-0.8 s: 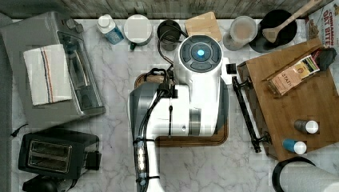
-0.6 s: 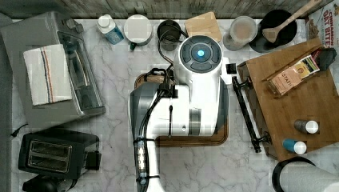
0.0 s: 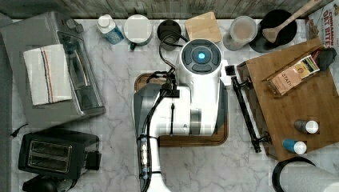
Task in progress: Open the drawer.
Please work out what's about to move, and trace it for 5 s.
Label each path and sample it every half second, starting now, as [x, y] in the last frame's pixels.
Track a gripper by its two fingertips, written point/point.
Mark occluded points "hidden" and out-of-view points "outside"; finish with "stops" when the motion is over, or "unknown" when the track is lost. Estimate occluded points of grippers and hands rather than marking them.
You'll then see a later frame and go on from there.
wooden drawer with black handle: [291, 101] [291, 101] [291, 101] [291, 101] [291, 101] [291, 101] [291, 101] [291, 101] [291, 101] [287, 103] [276, 106]
gripper: [201, 99]/[179, 83] [204, 102]/[179, 101] [222, 112]/[198, 116] [244, 113]/[220, 118] [256, 109]/[233, 116] [251, 109]/[229, 116] [253, 106]/[232, 116] [252, 110]/[232, 119] [251, 112]/[231, 120] [246, 113]/[226, 122] [236, 115]/[215, 122]

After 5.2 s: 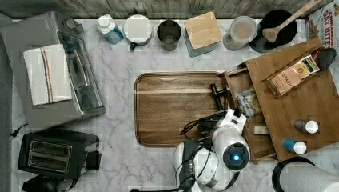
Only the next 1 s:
wooden drawer with black handle: [271, 108] [255, 112] [245, 115]
gripper: [228, 117]/[208, 124] [209, 122]/[188, 126] [197, 124]/[176, 128]

